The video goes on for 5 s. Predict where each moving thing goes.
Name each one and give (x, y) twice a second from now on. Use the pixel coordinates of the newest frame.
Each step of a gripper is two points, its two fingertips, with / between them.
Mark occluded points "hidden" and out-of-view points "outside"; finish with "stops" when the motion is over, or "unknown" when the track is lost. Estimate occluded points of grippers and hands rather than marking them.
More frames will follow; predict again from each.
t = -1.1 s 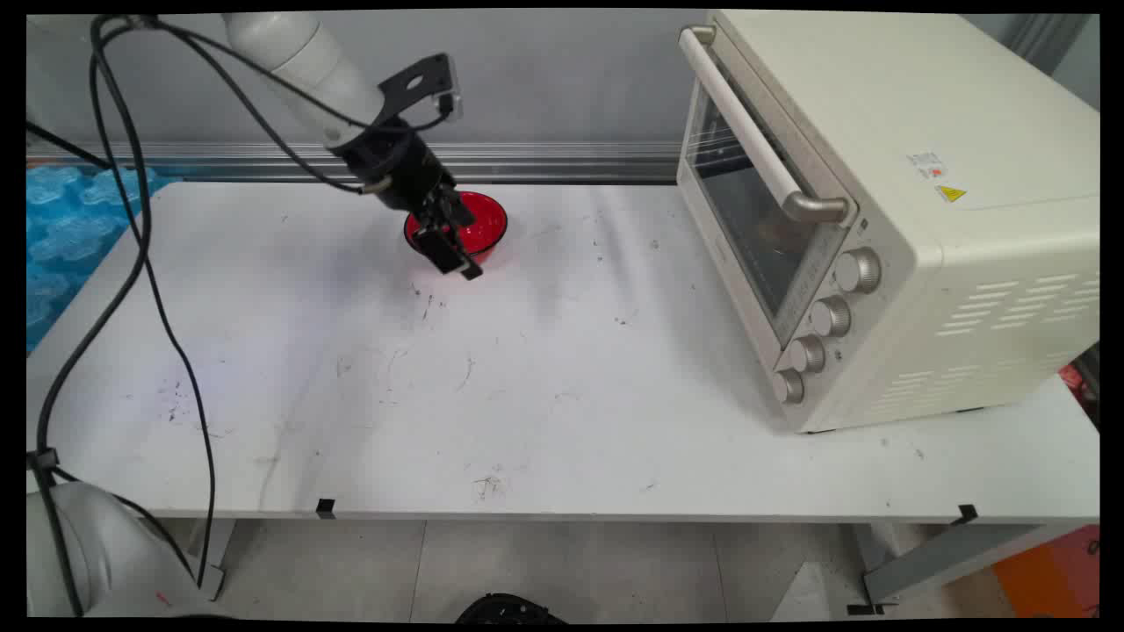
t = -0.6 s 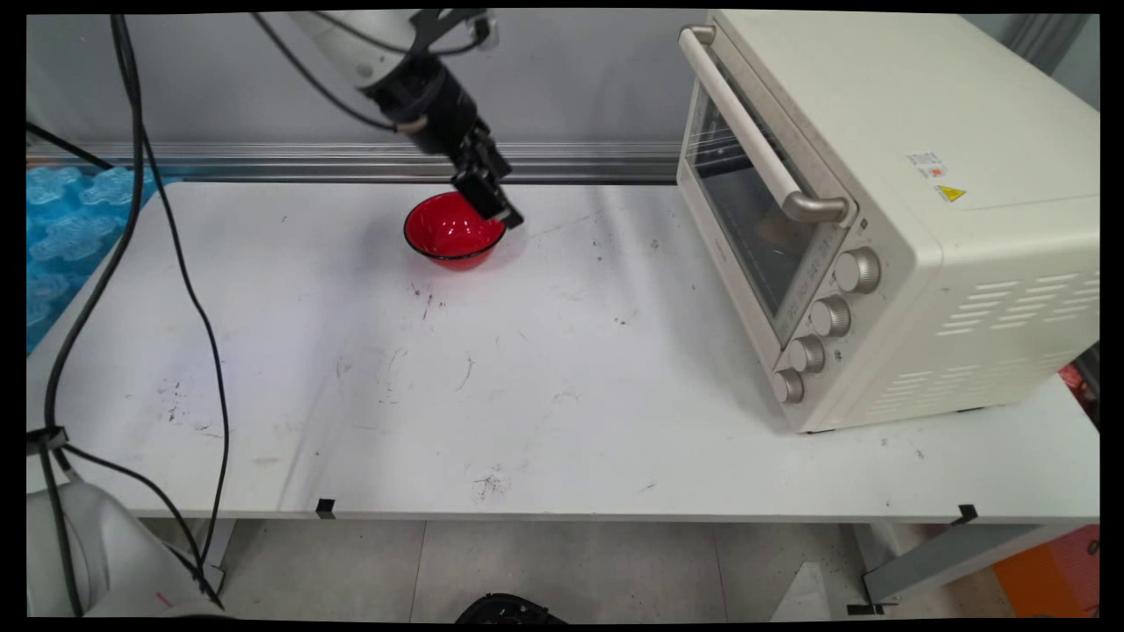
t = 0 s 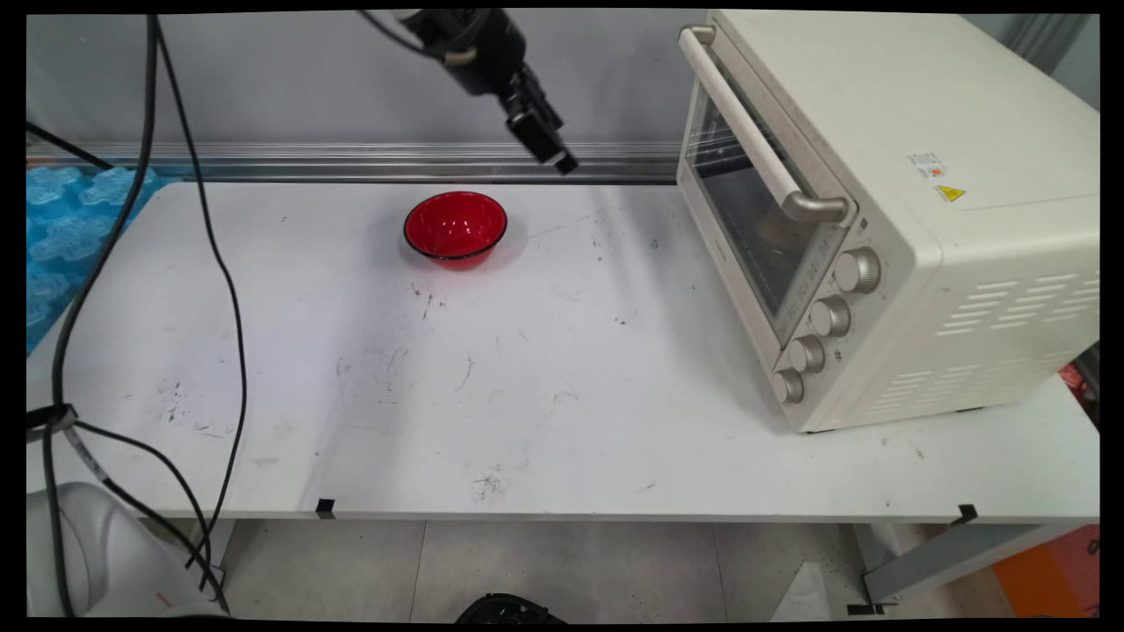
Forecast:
oven door with glass and handle: (750, 193) (750, 193) (750, 193) (750, 193) (750, 193) (750, 193) (750, 193) (746, 194) (734, 197) (715, 202) (698, 208)
robot gripper: (569, 169)/(559, 125) (614, 121)/(600, 84) (660, 92)/(642, 56) (712, 74)/(693, 39) (746, 75)/(731, 44) (765, 89)/(754, 65) (764, 108)/(758, 96) (751, 120)/(746, 109) (731, 141)/(726, 130) (704, 165)/(698, 154) (675, 178)/(670, 168)

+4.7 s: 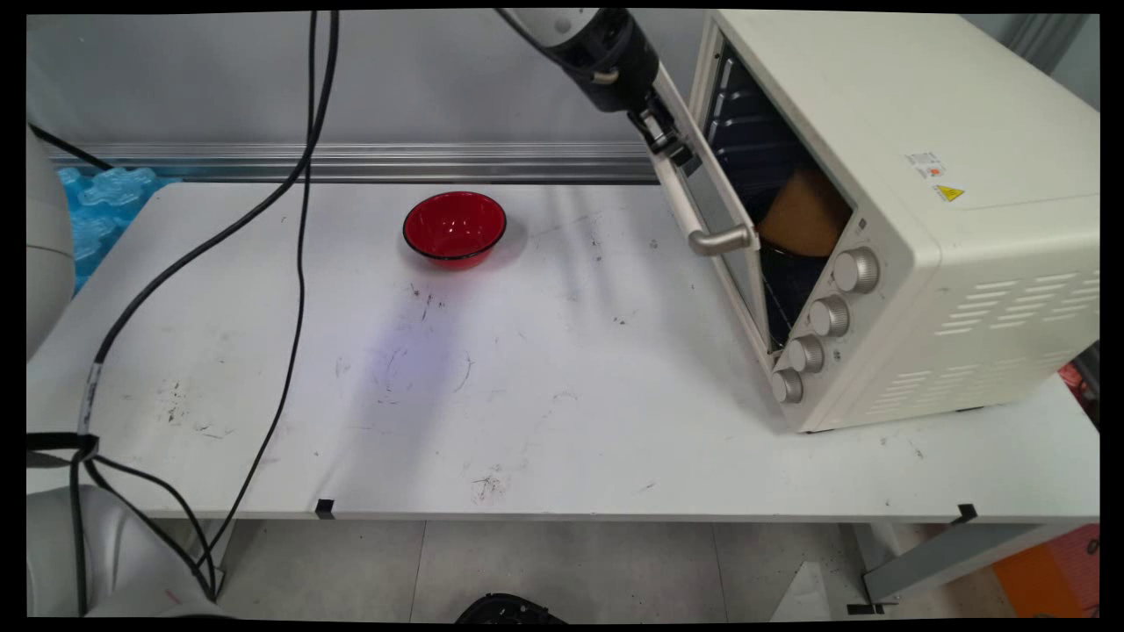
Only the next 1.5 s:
oven door with glass and handle: (708, 204) (693, 211) (680, 219) (669, 227)
robot gripper: (694, 170)/(688, 160) (666, 182)/(661, 172) (641, 198)/(636, 187) (621, 216)/(616, 205)

